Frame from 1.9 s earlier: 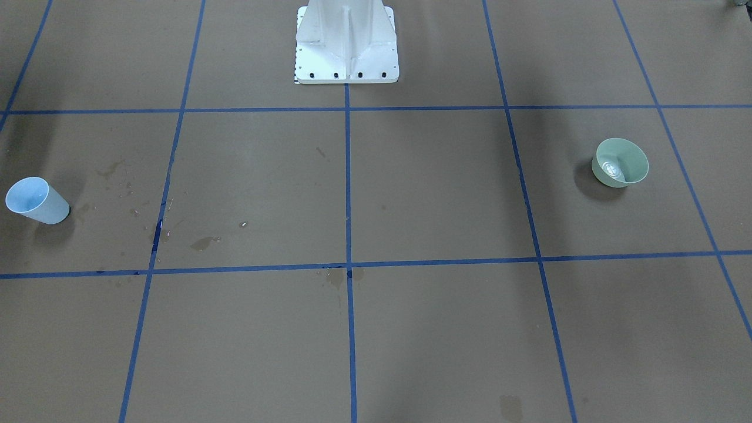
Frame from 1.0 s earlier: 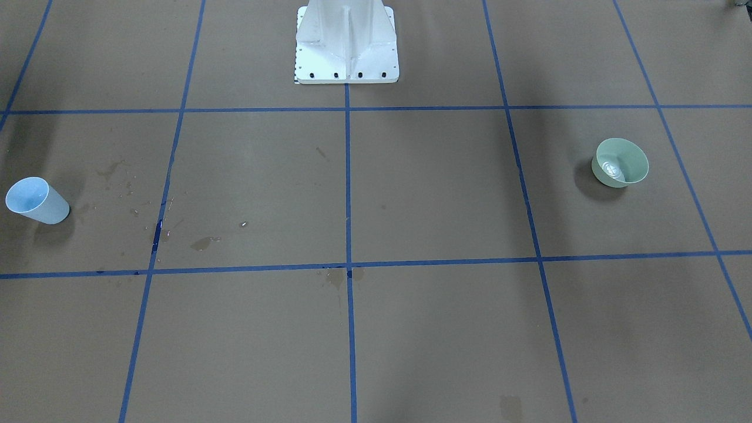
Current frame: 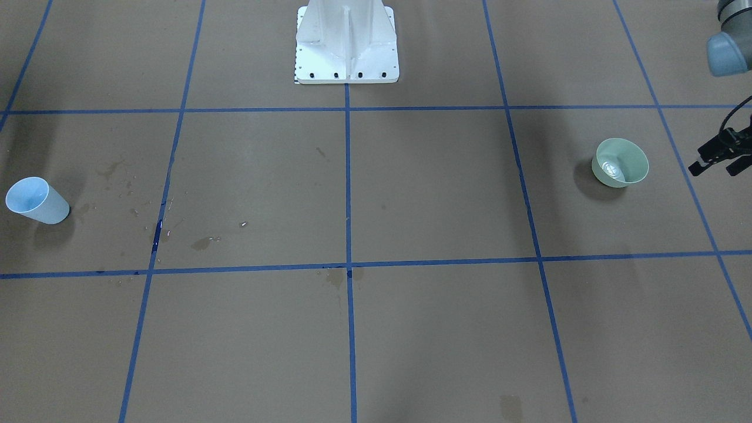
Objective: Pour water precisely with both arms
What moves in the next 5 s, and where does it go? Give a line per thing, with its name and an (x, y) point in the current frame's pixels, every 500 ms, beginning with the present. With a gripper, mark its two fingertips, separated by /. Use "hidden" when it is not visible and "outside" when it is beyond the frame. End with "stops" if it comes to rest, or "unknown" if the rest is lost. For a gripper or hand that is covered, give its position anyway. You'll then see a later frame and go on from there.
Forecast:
pale green bowl: (619, 163) (619, 163) (619, 163) (618, 163) (610, 159) (576, 163) (506, 178) (422, 193) (377, 202) (348, 209) (347, 210)
robot's left gripper: (729, 174)/(694, 173) (677, 179)/(643, 179) (662, 174)/(629, 173) (660, 165)/(629, 164) (638, 165)/(629, 164) (615, 156)/(615, 156) (553, 171)/(552, 172) (423, 190)/(422, 190) (388, 201)/(387, 201) (372, 200)/(372, 200) (385, 200)/(362, 205)

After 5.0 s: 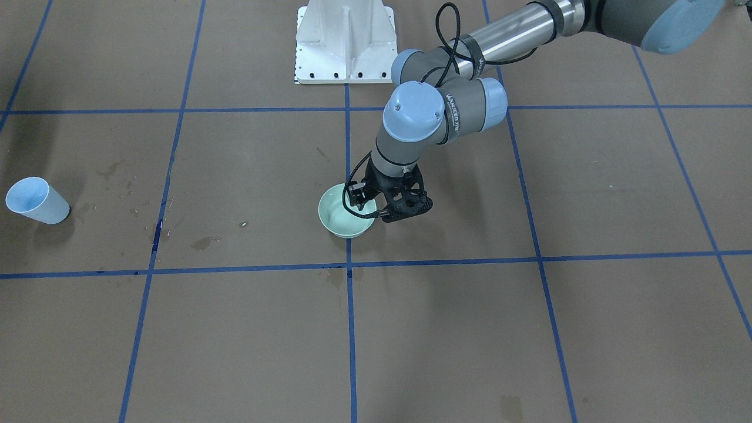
robot's left gripper: (386, 200)/(362, 206) (424, 194)/(379, 203) (453, 177)/(405, 187) (457, 177)/(409, 188) stops
robot's right gripper: outside outside outside outside (44, 153)/outside (66, 164)/(24, 151) (67, 179)/(26, 165) (66, 189)/(23, 175) (68, 194)/(25, 180) (75, 203)/(32, 189) (74, 205)/(30, 191)

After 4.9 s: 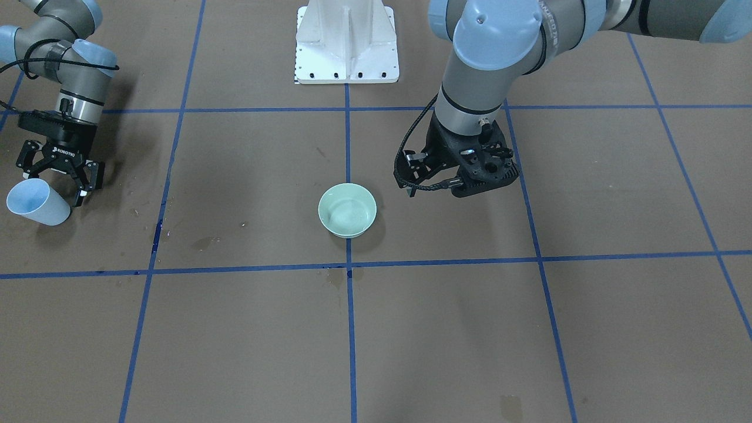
light blue cup: (39, 202) (39, 202) (38, 203) (34, 206) (32, 208) (32, 210) (38, 209) (51, 207) (104, 200) (164, 191) (219, 182)
robot's left gripper: (459, 179)/(412, 191) (459, 179)/(412, 191) (459, 179)/(412, 191) (459, 179)/(412, 191) (459, 179)/(412, 191) (459, 179)/(412, 191) (458, 179)/(412, 191) (460, 180)/(414, 192) (463, 180)/(417, 192) (474, 181)/(427, 192) (534, 181)/(484, 186)
robot's right gripper: (74, 204)/(31, 191) (72, 205)/(29, 192) (66, 207)/(23, 193) (60, 210)/(21, 196) (58, 214)/(27, 203) (60, 216)/(29, 205) (63, 216)/(32, 207) (76, 210)/(41, 207) (117, 200)/(78, 204) (189, 190)/(154, 201) (243, 174)/(215, 192)

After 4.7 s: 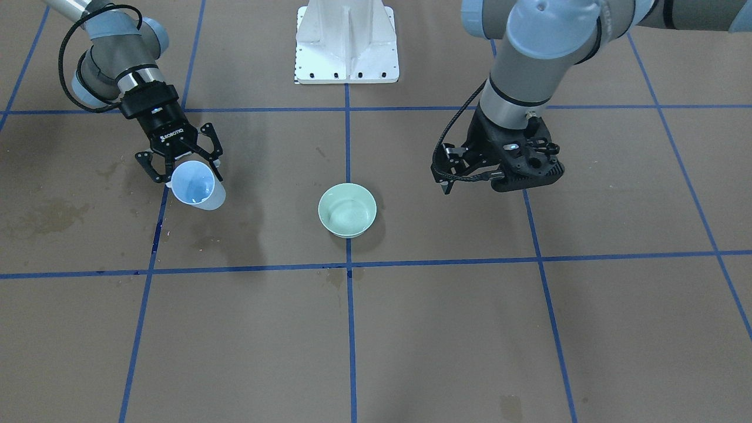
light blue cup: (197, 186) (238, 178) (279, 170) (306, 168) (314, 175) (316, 176) (319, 179) stops
robot's left gripper: (496, 181)/(447, 189) (560, 184)/(509, 187) (573, 185)/(522, 188) (578, 184)/(527, 188) (580, 185)/(529, 188) (587, 186)/(535, 189) stops
robot's right gripper: (216, 182)/(184, 197) (256, 169)/(230, 187) (295, 158)/(272, 177) (311, 159)/(289, 179) (314, 163)/(293, 183) (310, 162)/(291, 182) (317, 164)/(301, 184) (316, 167)/(301, 188) (308, 163)/(295, 184) (303, 167)/(292, 189) (314, 167)/(304, 189)

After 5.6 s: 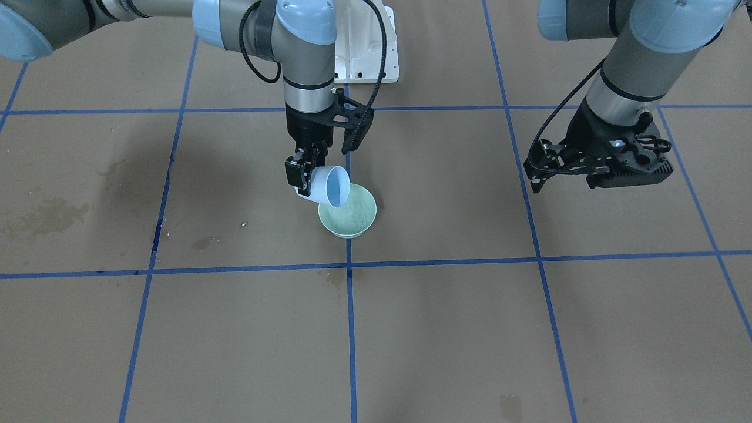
light blue cup: (323, 186) (289, 181) (210, 187) (99, 201) (86, 196) (91, 188) (96, 183) (100, 184) stops
robot's right gripper: (318, 170)/(304, 192) (312, 161)/(286, 179) (235, 168)/(196, 179) (138, 197)/(95, 192) (73, 196)/(37, 185) (109, 189)/(77, 180) (124, 189)/(94, 181) (127, 190)/(97, 183) (123, 193)/(93, 186) (123, 193)/(92, 186) (130, 191)/(88, 181)

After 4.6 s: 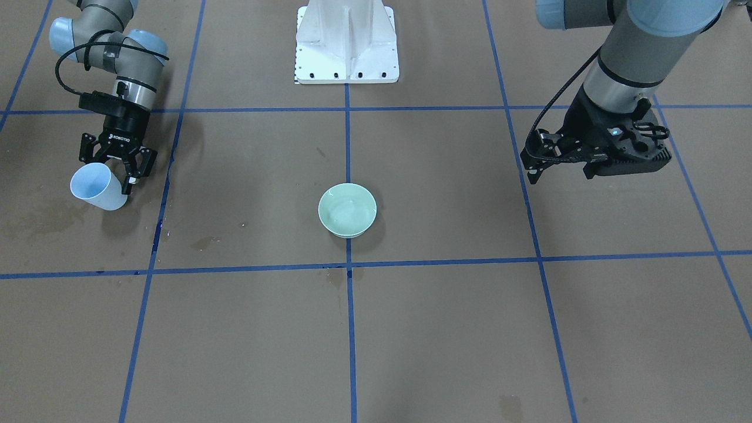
robot's left gripper: (584, 175)/(533, 179) (584, 174)/(533, 179) (585, 174)/(533, 178) (586, 169)/(534, 173) (587, 162)/(534, 166) (583, 162)/(531, 166) (513, 172)/(466, 172) (428, 188)/(385, 189) (400, 197)/(360, 198) (394, 202)/(358, 203) (379, 208)/(356, 209)
robot's right gripper: (123, 193)/(92, 185) (130, 191)/(88, 181) (136, 185)/(95, 176) (129, 171)/(86, 163) (129, 153)/(85, 146) (106, 136)/(55, 128) (47, 149)/outside outside outside outside outside

